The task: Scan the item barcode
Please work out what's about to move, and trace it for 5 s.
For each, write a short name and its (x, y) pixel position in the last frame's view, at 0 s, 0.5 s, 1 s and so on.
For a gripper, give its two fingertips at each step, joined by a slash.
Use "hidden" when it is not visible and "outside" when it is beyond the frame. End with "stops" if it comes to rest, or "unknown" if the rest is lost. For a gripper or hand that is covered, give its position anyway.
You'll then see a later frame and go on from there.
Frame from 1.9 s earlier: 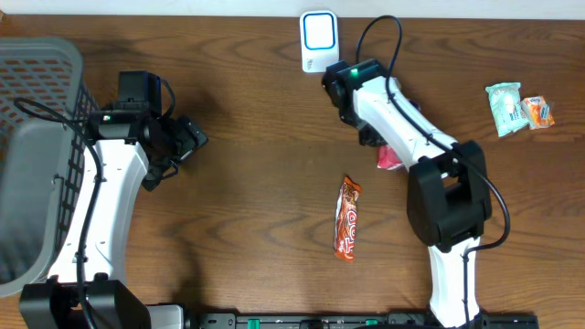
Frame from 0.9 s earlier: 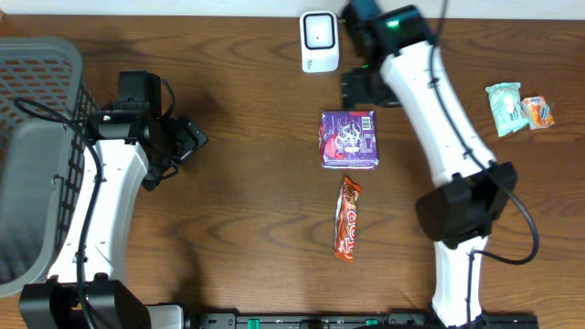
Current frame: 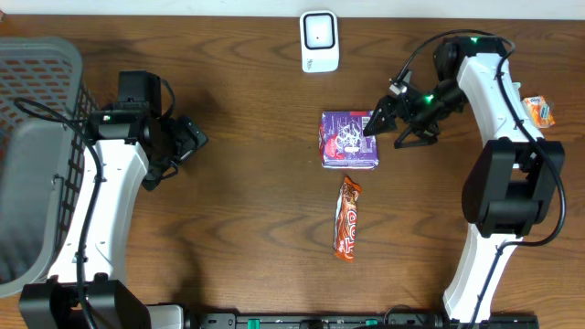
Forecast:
purple and pink packet: (349, 140) (349, 140) (350, 140) (366, 129) (382, 119) (358, 117) (347, 120) (335, 123) (320, 99) (321, 35) (389, 55)
right gripper: (364, 133)/(395, 146) (356, 138)/(385, 149) (358, 154)/(367, 157) (366, 138)/(373, 137) (373, 122)/(378, 117) (346, 125)/(354, 122) (341, 128)/(353, 128) (336, 131)/(352, 135) (327, 109)/(335, 111) (325, 50)/(331, 54) (393, 54)/(399, 59)

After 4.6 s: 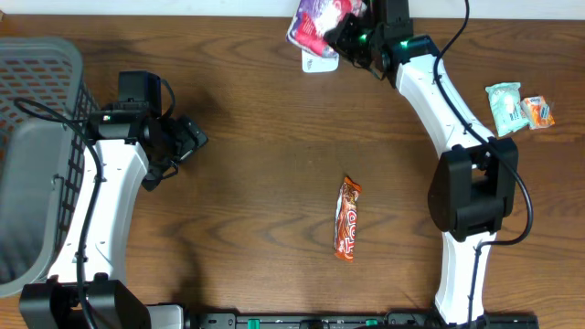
purple and pink packet: (323, 21) (406, 63) (490, 105) (527, 133) (530, 141) stops
red-orange candy bar: (346, 219) (346, 219) (346, 219) (346, 219) (346, 219) (346, 219) (346, 219) (339, 217) (338, 192) (333, 172) (327, 167)
right gripper: (324, 37)/(331, 42) (410, 58)/(416, 63) (495, 79)/(502, 85) (516, 86)/(537, 107) (425, 121)/(462, 137) (354, 178)/(393, 181) (339, 205)/(365, 205) (334, 209)/(346, 209) (334, 188)/(341, 187) (329, 169)/(336, 168) (322, 167)/(329, 167)

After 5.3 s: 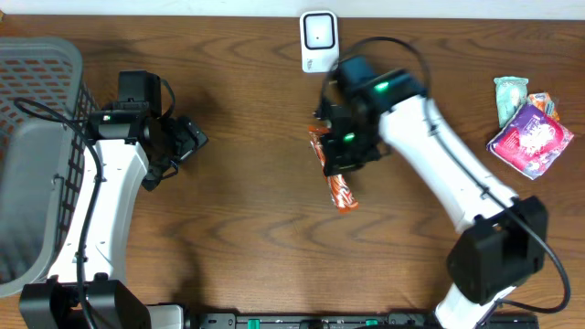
red-orange candy bar: (331, 168) (338, 174) (309, 209) (303, 216) (297, 223) (300, 203) (300, 197) (308, 153) (317, 86) (362, 64) (434, 68)
right gripper: (325, 173)/(331, 174) (329, 177)/(334, 179) (303, 216)/(307, 218) (296, 223)/(301, 224) (290, 229)/(294, 230) (293, 209)/(296, 210) (292, 203)/(296, 205) (302, 159)/(307, 160) (311, 91)/(318, 92) (356, 65)/(362, 67) (427, 63)/(434, 66)

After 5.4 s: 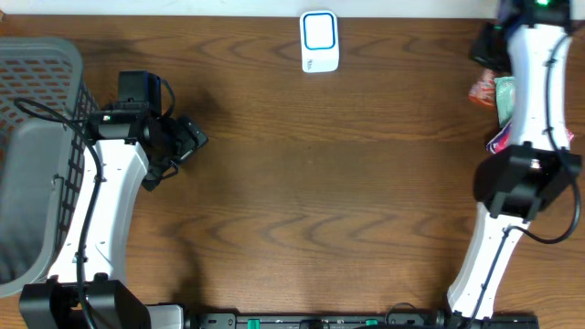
red-orange candy bar: (491, 71) (486, 95) (480, 109) (474, 109) (470, 108) stops
right gripper: (484, 62)/(491, 65) (489, 79)/(495, 83) (477, 101)/(486, 105) (439, 129)/(455, 134) (399, 178)/(420, 185) (392, 181)/(410, 197) (385, 183)/(399, 210) (391, 184)/(415, 207) (419, 183)/(470, 179) (414, 186)/(467, 179) (412, 189)/(467, 181)

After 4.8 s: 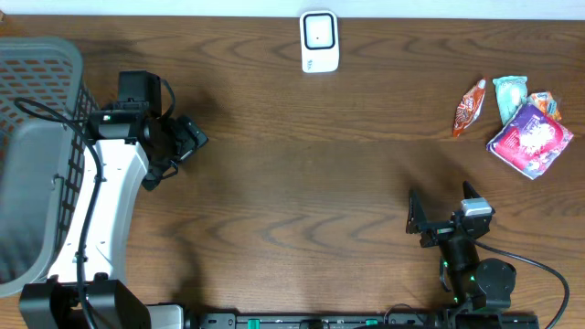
left gripper: (149, 177)/(192, 135) (149, 177)/(192, 135) (149, 177)/(192, 135) (149, 177)/(192, 135) (149, 177)/(192, 135) (146, 180)/(189, 139) (142, 191)/(185, 156) (135, 204)/(183, 176) (140, 190)/(189, 172) (144, 186)/(193, 174) (147, 186)/(197, 180)

